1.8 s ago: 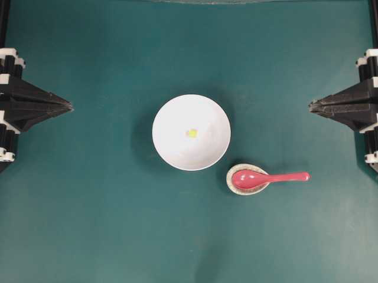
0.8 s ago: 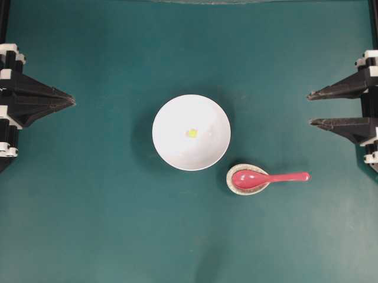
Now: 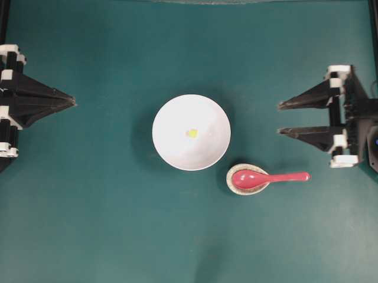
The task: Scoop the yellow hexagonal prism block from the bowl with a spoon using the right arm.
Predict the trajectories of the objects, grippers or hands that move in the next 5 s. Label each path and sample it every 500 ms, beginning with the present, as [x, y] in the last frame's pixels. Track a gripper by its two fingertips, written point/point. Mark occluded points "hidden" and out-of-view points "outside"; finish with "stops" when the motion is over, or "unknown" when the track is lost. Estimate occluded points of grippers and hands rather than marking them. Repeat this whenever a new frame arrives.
robot's right gripper: [288, 138]/[286, 97] [277, 164]/[274, 126] [274, 186]/[270, 151] [288, 197]/[280, 162] [285, 196]/[279, 162] [282, 193]/[277, 160] [283, 193]/[278, 161] [283, 192]/[279, 163] [283, 190]/[279, 165] [282, 188]/[279, 167] [280, 189]/[277, 168]

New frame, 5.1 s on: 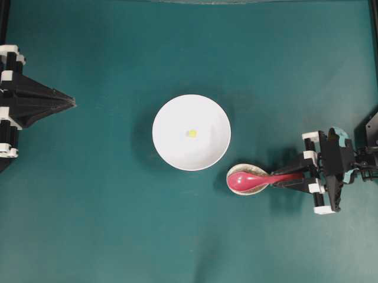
red spoon: [259, 180] [254, 166] [245, 155] [253, 158] [260, 161] [259, 155] [252, 141] [242, 129] [224, 127] [215, 131] [217, 130]
robot's right gripper: [278, 189]/[275, 169] [273, 175]/[272, 154] [263, 163]/[262, 142] [262, 167]/[261, 146] [280, 173]/[277, 152] [287, 169]/[283, 147] [275, 152]/[274, 129] [261, 138]/[261, 115] [240, 134]/[241, 113] [230, 138]/[231, 117] [233, 137]/[234, 117]

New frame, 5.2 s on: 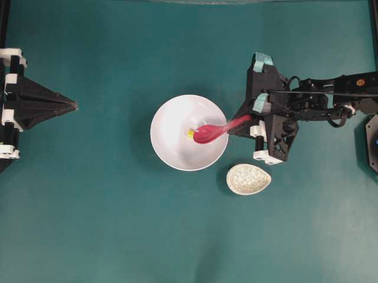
red spoon: [217, 130] [216, 133] [217, 132] [211, 131] [205, 129] [199, 127] [194, 127] [192, 127] [189, 126] stops
yellow hexagonal block: [191, 134] [191, 134] [191, 134] [186, 133] [181, 132] [174, 131] [167, 130] [166, 130] [166, 129] [165, 127] [165, 124]
robot's right gripper: [234, 138]/[236, 118] [234, 141]/[235, 122] [234, 140]/[235, 120] [228, 139]/[230, 120] [218, 136]/[220, 117] [212, 133]/[215, 114] [207, 132]/[210, 112] [202, 135]/[205, 116] [197, 134]/[200, 114] [195, 134]/[198, 114] [201, 131]/[205, 111]

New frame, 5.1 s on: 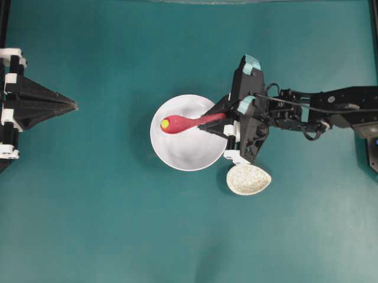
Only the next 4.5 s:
red spoon: [188, 123] [195, 120] [201, 116] [207, 113] [212, 115] [214, 116] stops
yellow hexagonal block: [165, 123] [171, 119] [177, 115] [183, 111] [188, 114] [190, 115] stops
robot's right gripper: [201, 132]/[205, 112] [202, 129]/[206, 108] [215, 124]/[218, 103] [225, 126]/[228, 104] [232, 129]/[234, 107] stops

